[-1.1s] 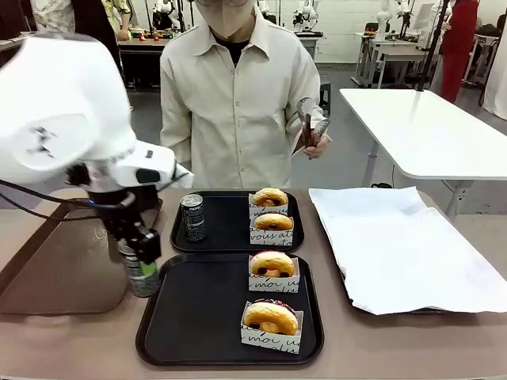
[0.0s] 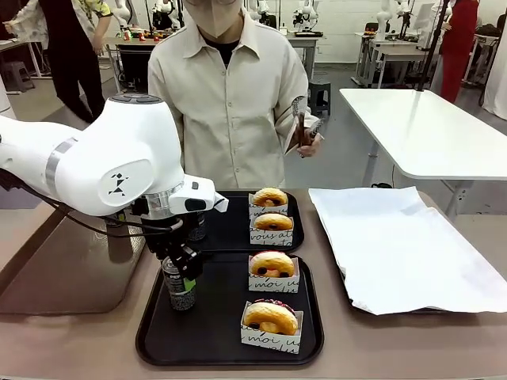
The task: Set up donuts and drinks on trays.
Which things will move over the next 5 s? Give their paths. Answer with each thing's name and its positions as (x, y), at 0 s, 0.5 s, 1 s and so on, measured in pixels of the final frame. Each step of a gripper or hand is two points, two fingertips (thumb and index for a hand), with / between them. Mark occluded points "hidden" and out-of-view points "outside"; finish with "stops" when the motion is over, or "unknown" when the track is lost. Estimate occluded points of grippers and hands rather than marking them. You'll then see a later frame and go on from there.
metal tongs with napkin: (303, 127) (315, 131) (320, 133) (322, 134) (321, 134) (321, 135) (321, 136) (320, 136) (318, 135) (316, 133) (314, 131)
human hand: (318, 136)/(299, 150) (327, 142)/(309, 154) (330, 146)/(311, 154) (330, 146)/(313, 154) (330, 146)/(313, 154) (330, 146)/(312, 155) (329, 147)/(312, 155) (328, 147)/(312, 156) (327, 146)/(310, 155) (325, 145)/(307, 153) (323, 143)/(304, 151)
robot's left gripper: (190, 287)/(172, 272) (195, 274)/(167, 254) (171, 244)/(134, 226) (135, 236)/(94, 221) (140, 238)/(100, 223) (66, 192)/(27, 199) (37, 195)/outside (12, 174)/outside outside outside outside

